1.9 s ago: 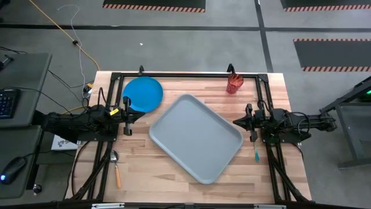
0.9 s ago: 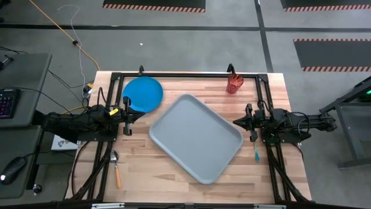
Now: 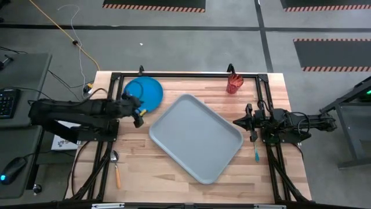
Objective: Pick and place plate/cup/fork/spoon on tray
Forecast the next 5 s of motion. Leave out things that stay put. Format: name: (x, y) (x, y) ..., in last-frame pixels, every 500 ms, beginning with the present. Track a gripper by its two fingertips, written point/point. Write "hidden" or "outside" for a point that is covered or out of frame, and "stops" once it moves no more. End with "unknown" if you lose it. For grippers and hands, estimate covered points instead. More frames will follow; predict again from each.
blue plate: (143, 95) (143, 95) (143, 95) (139, 91) (145, 95) (164, 109) (183, 124) (185, 125) stops
robot's left gripper: (144, 103)/(147, 111) (143, 108)/(147, 115) (141, 108)/(145, 115) (141, 106)/(144, 112) (142, 105)/(142, 105) (157, 110)/(157, 110) (174, 141)/(174, 141) (172, 137)/(172, 137) (173, 136)/(172, 138) (173, 137)/(170, 142) (167, 126)/(168, 134)

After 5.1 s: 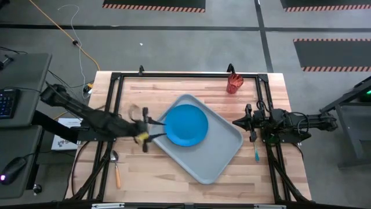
iridescent fork: (255, 143) (255, 143) (255, 143) (255, 143) (255, 143) (255, 143) (255, 143) (255, 143) (255, 143) (253, 143) (241, 139)
robot's left gripper: (165, 125)/(165, 133) (157, 122)/(155, 130) (157, 118)/(156, 126) stops
robot's right gripper: (232, 123)/(232, 123) (242, 106)/(242, 106) (224, 108)/(224, 108) (242, 128)/(243, 127) (246, 138)/(251, 136) (250, 144)/(255, 142) (253, 144)/(258, 143) (252, 146)/(257, 144) (251, 146)/(256, 145) (253, 145)/(253, 145) (251, 140)/(251, 139)

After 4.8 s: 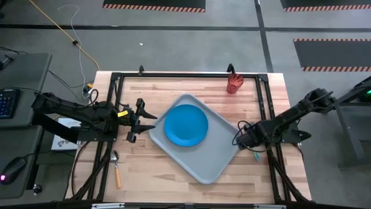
iridescent fork: (250, 143) (228, 133) (194, 123) (184, 119) (178, 117) (177, 118) (172, 123) (166, 129) (163, 131) (166, 129) (167, 129)
robot's left gripper: (157, 119)/(156, 127) (157, 119)/(156, 127) (165, 113)/(165, 120) (172, 108)/(174, 115) (172, 106)/(175, 112) (174, 107)/(174, 109) (170, 105)/(170, 105) (162, 126)/(162, 126) (164, 124)/(164, 124) (168, 123)/(168, 123) (168, 123)/(168, 123)
robot's right gripper: (253, 144)/(253, 143) (227, 136)/(227, 136) (193, 122)/(193, 122) (183, 114)/(183, 114) (178, 115)/(178, 115) (177, 118)/(177, 118) (177, 121)/(180, 117) (170, 141)/(172, 133) (163, 131)/(165, 124) (163, 127)/(164, 124) (164, 126)/(164, 126)

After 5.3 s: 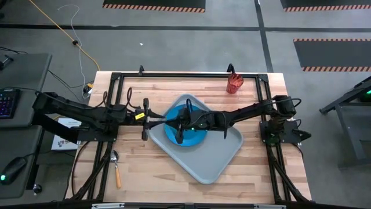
iridescent fork: (168, 127) (191, 134) (214, 140) (212, 142) (209, 144) (207, 146) stops
robot's left gripper: (165, 117)/(165, 120) (156, 110)/(157, 116) stops
robot's right gripper: (166, 124)/(166, 124) (187, 127)/(187, 127) (215, 132)/(215, 132) (211, 137)/(211, 137) (210, 137)/(210, 137) (209, 139)/(211, 139) (208, 140)/(211, 139) (207, 138)/(210, 138) (209, 142)/(212, 142) (211, 141)/(214, 141) (208, 143)/(211, 141)

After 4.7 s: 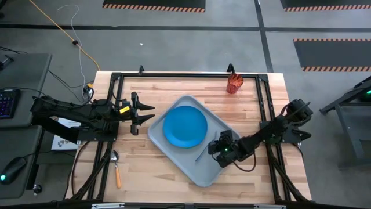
robot's left gripper: (155, 108)/(155, 115) (155, 108)/(155, 115) (155, 109)/(155, 115) (155, 109)/(155, 115) (155, 109)/(155, 115) (155, 113)/(154, 119) (145, 116)/(144, 122) (151, 117)/(149, 124) (154, 120)/(153, 127) (128, 141)/(126, 151) (118, 149)/(116, 157)
robot's right gripper: (210, 143)/(214, 142) (210, 139)/(211, 139) (214, 137)/(214, 137) (215, 140)/(215, 140) (216, 149)/(216, 149) (204, 153)/(204, 153) (193, 139)/(194, 138) (182, 123)/(186, 116) (178, 118)/(180, 108) stops

